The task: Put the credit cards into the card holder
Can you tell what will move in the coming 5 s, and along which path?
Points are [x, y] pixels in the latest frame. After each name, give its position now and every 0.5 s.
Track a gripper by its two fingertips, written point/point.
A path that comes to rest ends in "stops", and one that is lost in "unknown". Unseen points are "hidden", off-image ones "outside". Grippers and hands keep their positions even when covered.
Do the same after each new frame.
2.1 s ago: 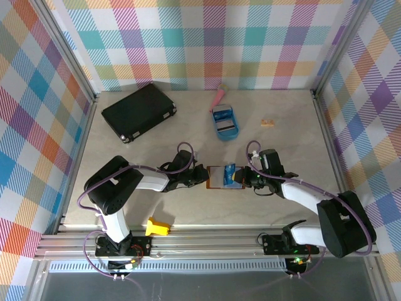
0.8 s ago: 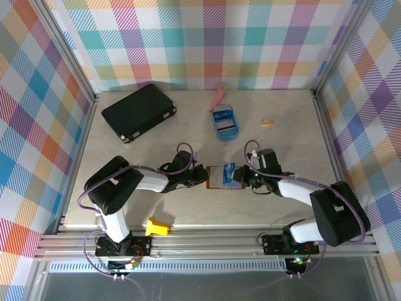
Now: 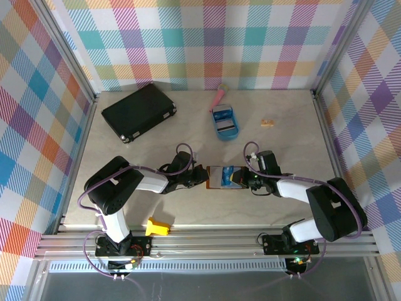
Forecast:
blue credit card: [227, 176] [226, 176] [225, 177] [224, 178] [224, 178] [224, 178] [224, 178] [224, 178] [224, 178] [220, 178] [219, 178]
robot's right gripper: [231, 179]/[231, 179] [231, 181]/[231, 181] [229, 182]/[229, 182] [226, 180]/[229, 181] [232, 165]/[240, 167] [220, 175]/[232, 176] [220, 175]/[232, 176] [219, 177]/[232, 178] [219, 177]/[231, 178] [216, 176]/[227, 177] [214, 175]/[224, 176]

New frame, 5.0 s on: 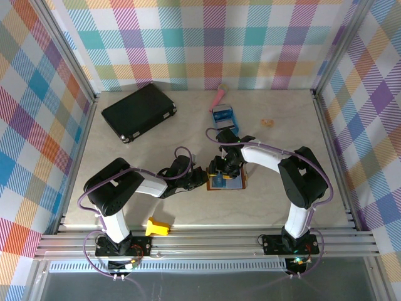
robot's right gripper: [213, 175]/[224, 176] [217, 175]/[228, 176] [216, 177]/[227, 178] [215, 177]/[225, 178] [214, 176]/[223, 177] [216, 172]/[227, 173] [226, 159]/[240, 159] [224, 171]/[238, 171] [224, 171]/[237, 170] [224, 173]/[238, 173] [218, 174]/[229, 175]

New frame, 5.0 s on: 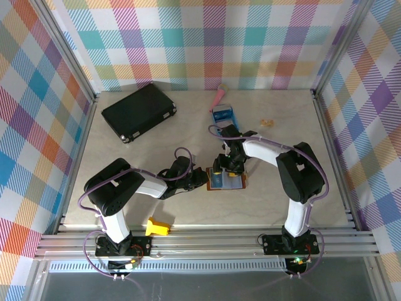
robot's left gripper: [209, 178]/[209, 178] [208, 178]/[209, 178] [207, 180]/[207, 180] [205, 180]/[205, 180] [205, 183]/[205, 183] [205, 182]/[205, 182] [203, 183]/[203, 183] [199, 183]/[199, 183] [200, 181]/[200, 181] [189, 163]/[201, 168] [174, 148]/[191, 158]
robot's right gripper: [218, 174]/[229, 175] [213, 173]/[223, 175] [212, 173]/[222, 175] [212, 172]/[222, 174] [212, 172]/[221, 174] [206, 173]/[215, 175] [200, 172]/[208, 174] [193, 168]/[201, 171] [219, 137]/[226, 139] [241, 139]/[250, 129] [234, 125]/[237, 113]

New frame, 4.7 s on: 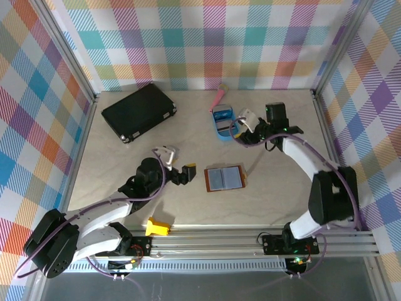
blue credit card: [222, 115] [222, 115] [222, 115] [222, 115] [222, 115] [223, 122] [223, 127] [223, 129] [222, 129] [222, 127] [221, 125]
blue plastic card tray: [225, 124] [225, 124] [225, 124] [225, 124] [225, 124] [225, 129] [224, 135] [225, 136] [225, 136] [224, 134] [223, 131]
robot's left gripper: [178, 156]/[194, 164] [174, 148]/[191, 159] [179, 151]/[194, 162] [180, 152]/[194, 163] [180, 152]/[194, 163] [179, 151]/[193, 162] [177, 150]/[192, 162] [180, 152]/[194, 164] stops
robot's right gripper: [238, 137]/[245, 125] [232, 125]/[234, 112] [231, 139]/[229, 128] [228, 140]/[226, 133] [229, 144]/[227, 137] [228, 153]/[227, 147] [229, 147]/[228, 136] [227, 132]/[227, 119] [226, 129]/[226, 115] [226, 124]/[225, 114] [226, 120]/[225, 116]

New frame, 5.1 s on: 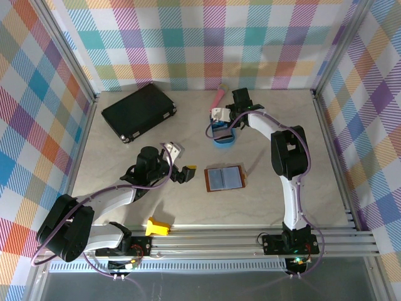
blue credit card: [221, 124] hidden hidden [223, 119] [223, 128] [221, 133] [217, 135] [214, 136] [212, 135] [216, 137] [221, 140]
blue plastic card tray: [222, 130] [219, 122] stops
robot's left gripper: [181, 153]/[195, 167] [181, 153]/[195, 167] [181, 152]/[195, 166] [177, 147]/[191, 153] [190, 139]/[198, 134] [205, 142]/[208, 137] [209, 140]/[211, 135] [213, 140]/[214, 138] [210, 139]/[210, 139] [214, 141]/[214, 141] [219, 144]/[219, 144]
robot's right gripper: [226, 119]/[225, 117] [226, 121]/[226, 121] [226, 118]/[226, 118] [237, 116]/[237, 116] [232, 133]/[232, 133] [227, 138]/[227, 138] [225, 139]/[225, 139] [222, 141]/[222, 141] [224, 136]/[225, 142] [228, 135]/[229, 142] [228, 135]/[228, 137]

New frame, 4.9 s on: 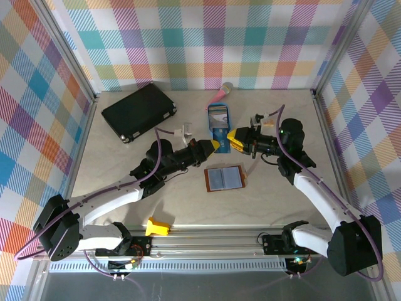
blue credit card: [221, 140] [221, 140] [229, 154] [229, 165] [229, 171] [230, 171] [230, 172] [227, 175] stops
robot's left gripper: [219, 144]/[219, 144] [214, 146]/[219, 140] [197, 165]/[207, 156] [203, 174]/[212, 167] [206, 175]/[214, 168] [206, 175]/[216, 168] [208, 173]/[218, 168] [207, 174]/[217, 169] stops
robot's right gripper: [228, 135]/[228, 138] [228, 135]/[228, 135] [235, 150]/[235, 150] [234, 164]/[234, 164] [234, 167]/[234, 167] [235, 167]/[235, 167] [235, 168]/[235, 168] [232, 171]/[232, 171] stops

